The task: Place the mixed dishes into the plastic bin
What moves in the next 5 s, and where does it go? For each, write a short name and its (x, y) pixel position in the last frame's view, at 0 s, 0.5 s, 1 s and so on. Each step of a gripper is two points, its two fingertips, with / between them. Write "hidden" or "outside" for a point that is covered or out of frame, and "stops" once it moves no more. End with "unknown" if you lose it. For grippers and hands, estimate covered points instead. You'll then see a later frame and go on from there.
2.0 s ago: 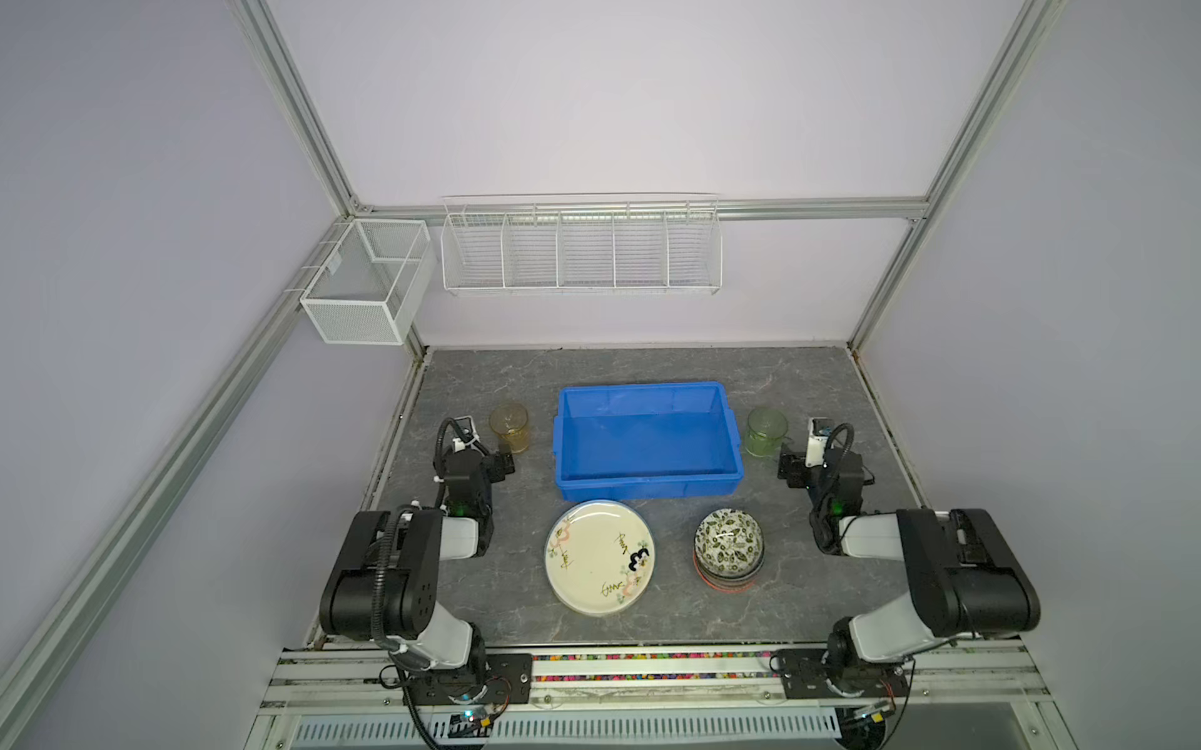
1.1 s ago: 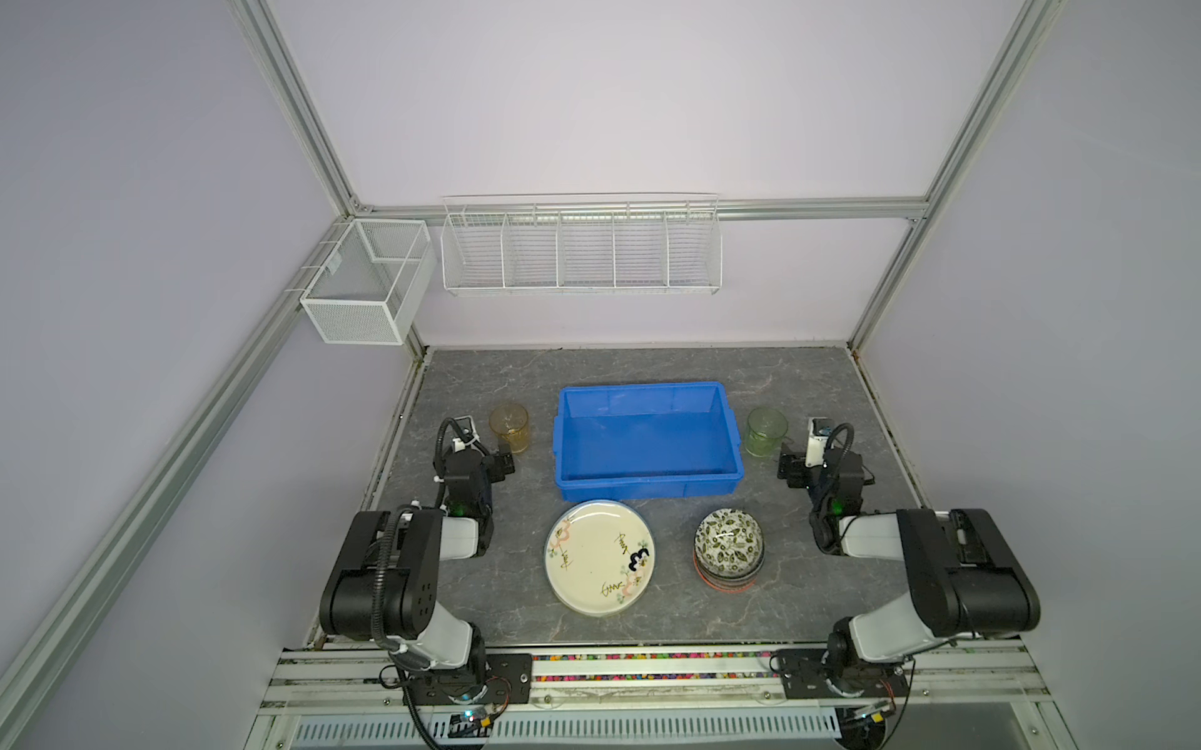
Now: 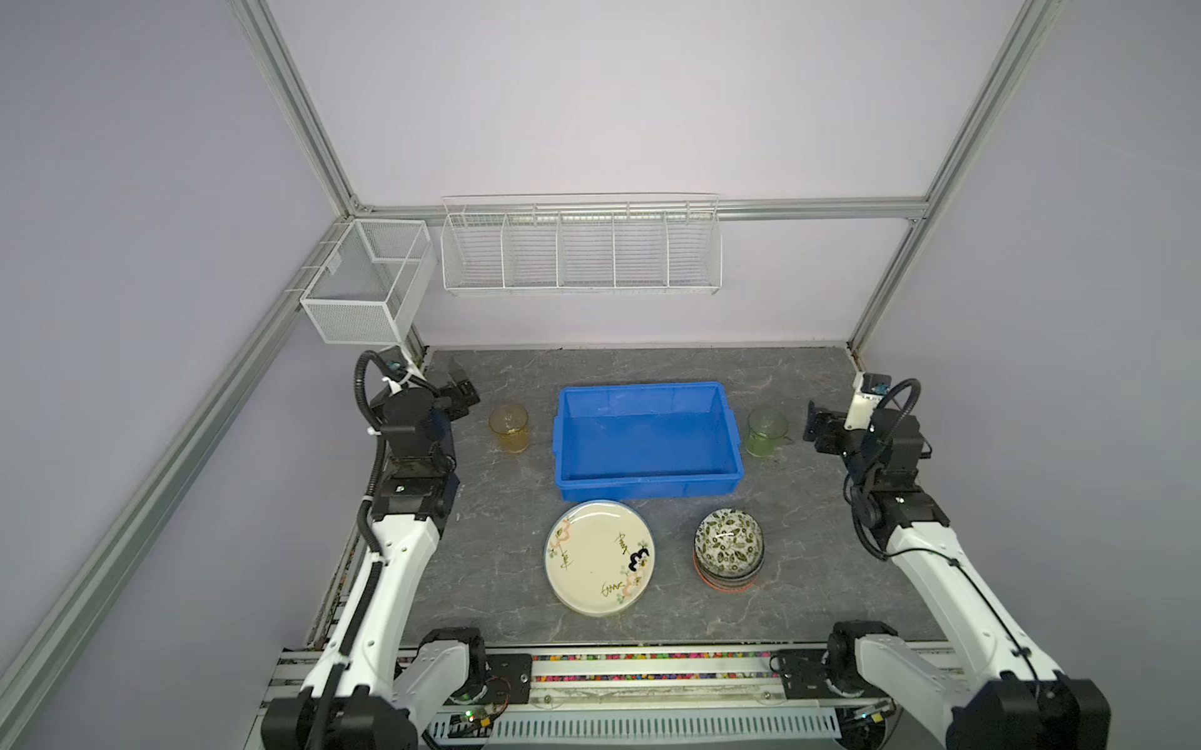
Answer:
robot's left gripper: (397, 384)/(453, 363) (430, 451)/(480, 423) (472, 515)/(520, 484) (513, 565)/(557, 533) (530, 571)/(568, 537) (539, 571)/(574, 536) stops
robot's right gripper: (809, 403)/(855, 409) (770, 432)/(815, 429) (671, 507)/(710, 489) (627, 511)/(664, 495) (617, 523)/(655, 511) (617, 531)/(657, 520) (609, 535)/(649, 525) (605, 539)/(644, 529) (607, 539)/(646, 528) (618, 540)/(659, 527) (609, 544)/(648, 532)

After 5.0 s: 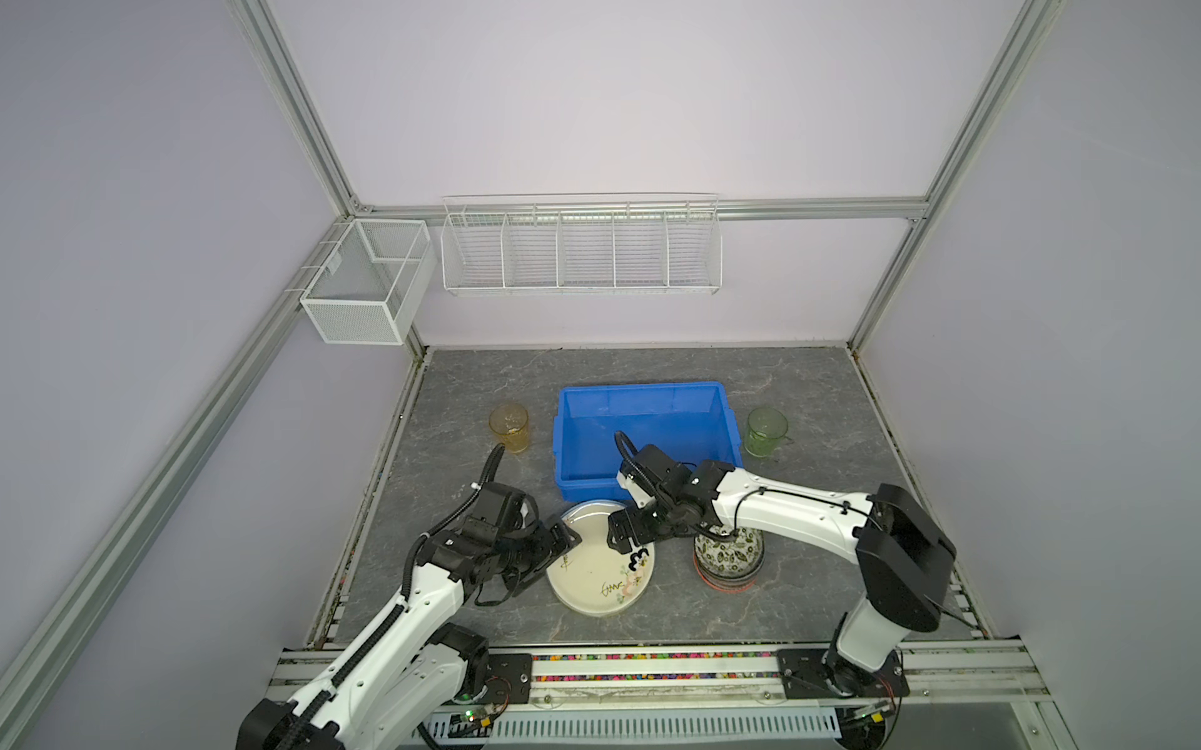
cream floral plate: (599, 557) (597, 557) (597, 557) (595, 558) (594, 557) (594, 555) (593, 553) (591, 550) (592, 544) (597, 532) (609, 515)
robot's left gripper: (543, 573)/(578, 540) (545, 571)/(580, 539) (545, 576)/(578, 546) (545, 574)/(572, 550) (544, 575)/(568, 553) (547, 567)/(563, 552) (553, 557)/(561, 549) (554, 553)/(557, 550) (556, 545)/(559, 542) (558, 536)/(561, 533) (571, 519)/(573, 517)
robot's right gripper: (609, 544)/(648, 532) (606, 545)/(645, 533) (602, 552)/(641, 540) (603, 554)/(642, 542) (598, 552)/(637, 541) (597, 552)/(636, 540) (595, 556)/(632, 544) (595, 556)/(633, 543) (600, 539)/(639, 527) (603, 514)/(643, 506) (642, 471)/(676, 473)

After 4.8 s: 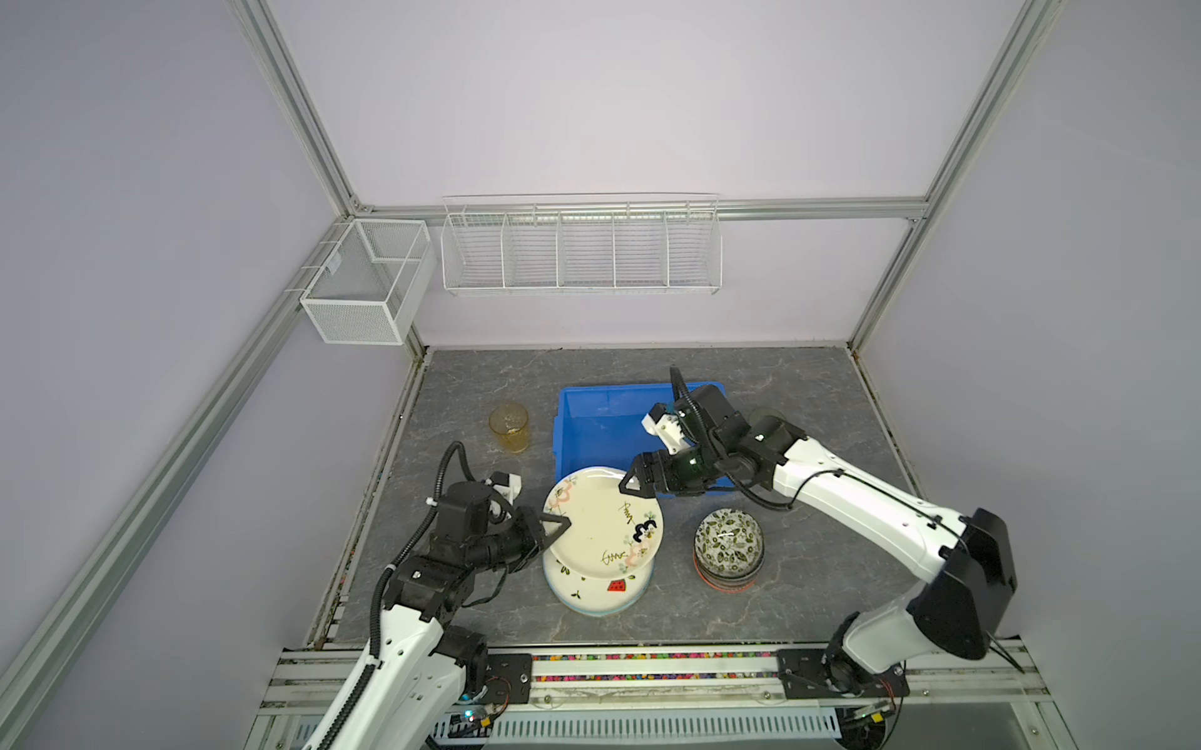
cream floral plate: (602, 523) (618, 502) (632, 489) (641, 482) (645, 478) (646, 463) (647, 446) stops
robot's left gripper: (565, 525)/(567, 523) (581, 501)/(583, 499) (593, 487)/(594, 485) (605, 479)/(607, 477) (608, 477)/(610, 475) (600, 478)/(616, 461) (571, 476)/(589, 455) (565, 483)/(586, 463) stops
robot's right gripper: (620, 489)/(655, 488) (662, 470)/(694, 477) (662, 471)/(682, 480) (677, 471)/(687, 475) (687, 472)/(688, 473) (688, 464)/(690, 465) (681, 434)/(683, 435) (673, 425)/(675, 427) (673, 432)/(675, 434) stops

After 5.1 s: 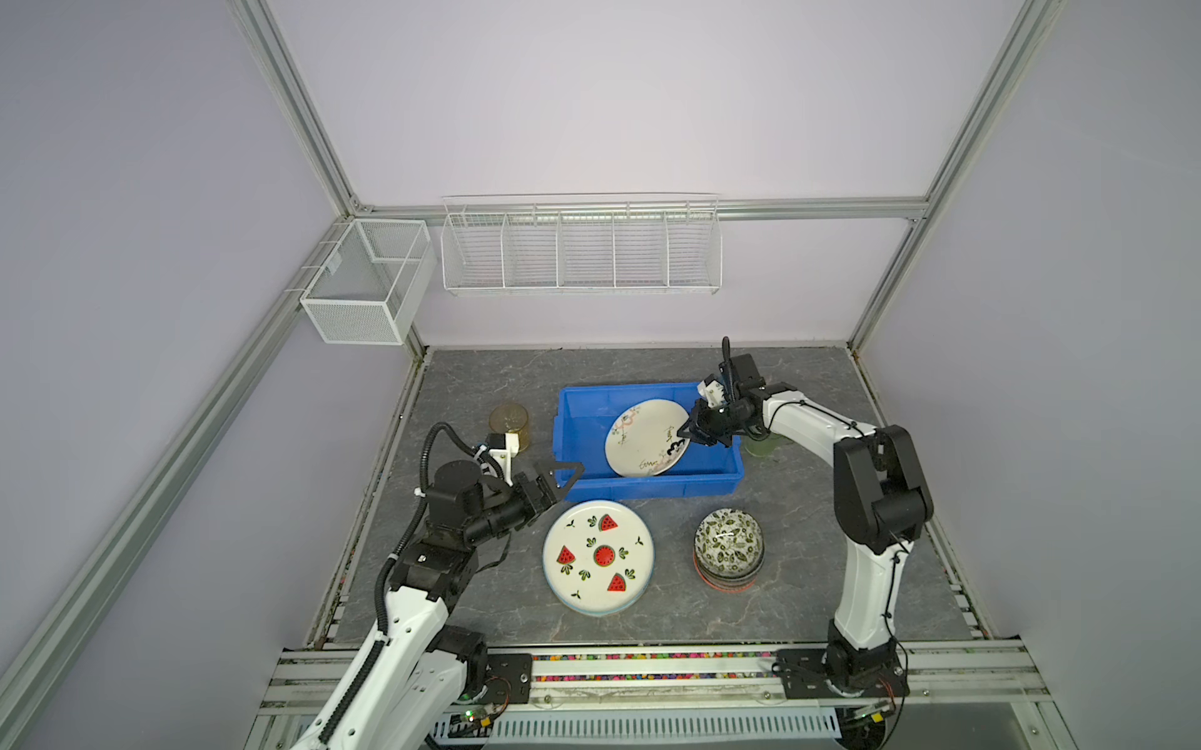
robot's left gripper: (559, 487)/(580, 467) (559, 490)/(580, 470) (559, 494)/(580, 474) (559, 499)/(579, 478) (558, 501)/(578, 480) (534, 504)/(566, 483) (508, 543)/(549, 516) (508, 571)/(548, 539) (520, 579)/(557, 545) (530, 577)/(565, 544) (535, 577)/(568, 545)
robot's right gripper: (677, 433)/(680, 435) (676, 434)/(680, 437) (678, 437)/(684, 440) (675, 443)/(681, 446) (678, 444)/(685, 446) (669, 432)/(690, 435) (638, 449)/(674, 444) (618, 534)/(656, 519) (617, 536)/(655, 523) (613, 543)/(651, 532) (612, 545)/(649, 534)

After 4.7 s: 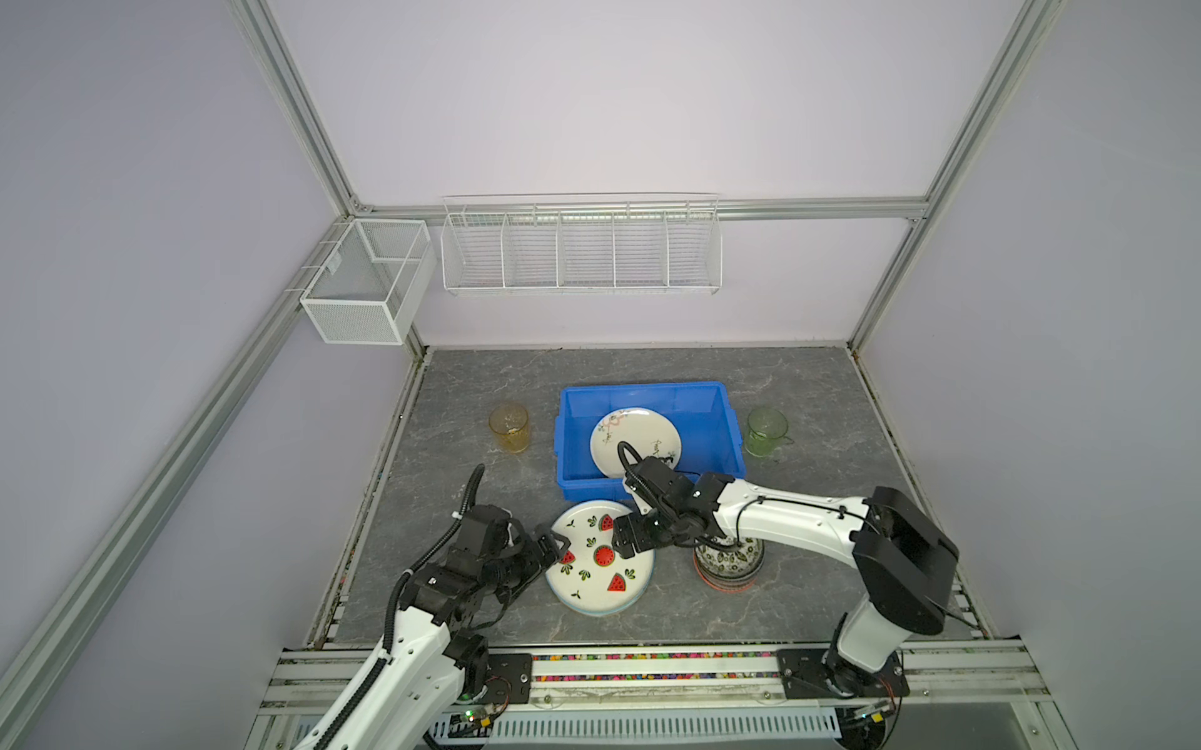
robot's left gripper: (533, 576)/(567, 544) (536, 576)/(570, 544) (539, 579)/(572, 547) (541, 576)/(573, 545) (541, 575)/(572, 545) (540, 574)/(571, 545) (539, 578)/(567, 550) (541, 576)/(563, 554) (545, 571)/(560, 555) (549, 570)/(556, 561) (549, 571)/(552, 568)
robot's right gripper: (613, 546)/(651, 535) (610, 545)/(648, 535) (605, 544)/(642, 535) (603, 543)/(639, 534) (613, 544)/(651, 534) (604, 548)/(641, 538) (597, 549)/(634, 541) (594, 552)/(631, 544) (592, 553)/(628, 545) (594, 554)/(630, 546) (590, 544)/(627, 534)

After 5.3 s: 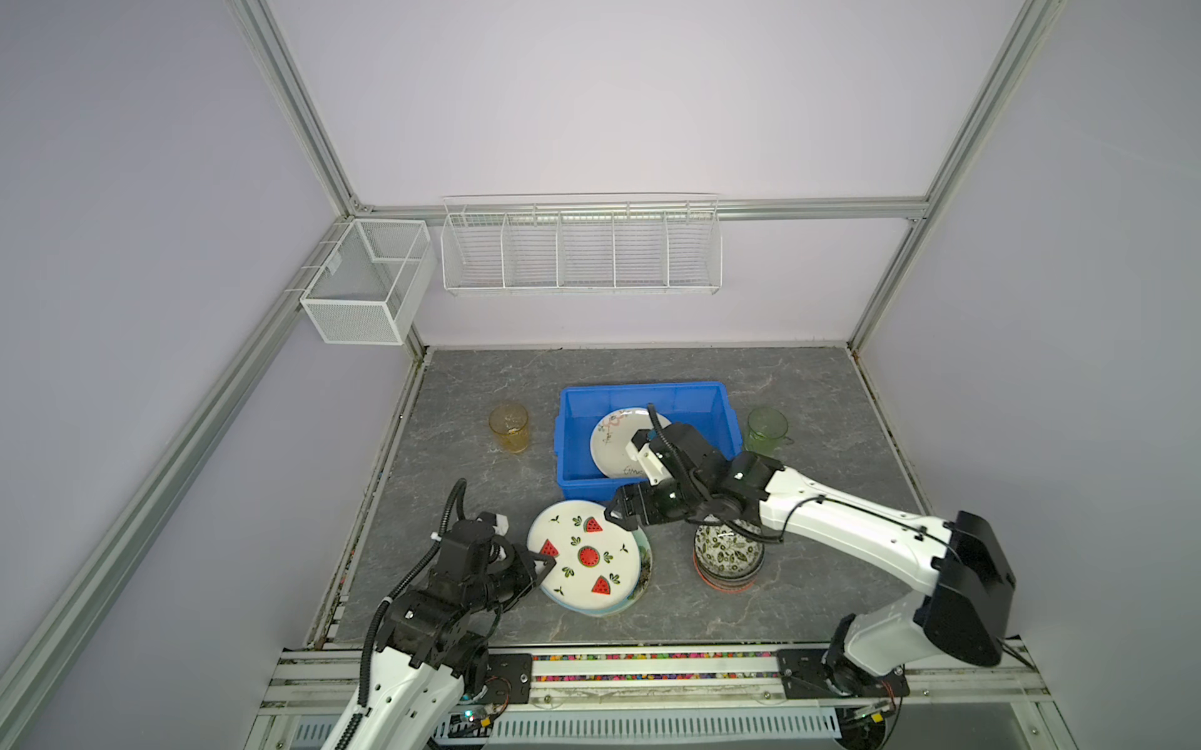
white watermelon-pattern plate: (584, 555) (616, 512) (631, 501) (635, 495) (638, 493) (653, 484) (651, 435) (638, 434) stops
robot's left gripper: (550, 566)/(553, 562) (577, 519)/(579, 517) (590, 504)/(592, 503) (593, 498)/(595, 496) (595, 494)/(600, 490) (564, 483)/(589, 472) (540, 474)/(573, 462) stops
robot's right gripper: (606, 516)/(641, 510) (665, 503)/(696, 505) (664, 492)/(680, 495) (664, 484)/(673, 487) (675, 482)/(678, 483) (690, 474)/(693, 475) (685, 428)/(688, 430) (666, 421)/(669, 423) (661, 429)/(664, 431) stops

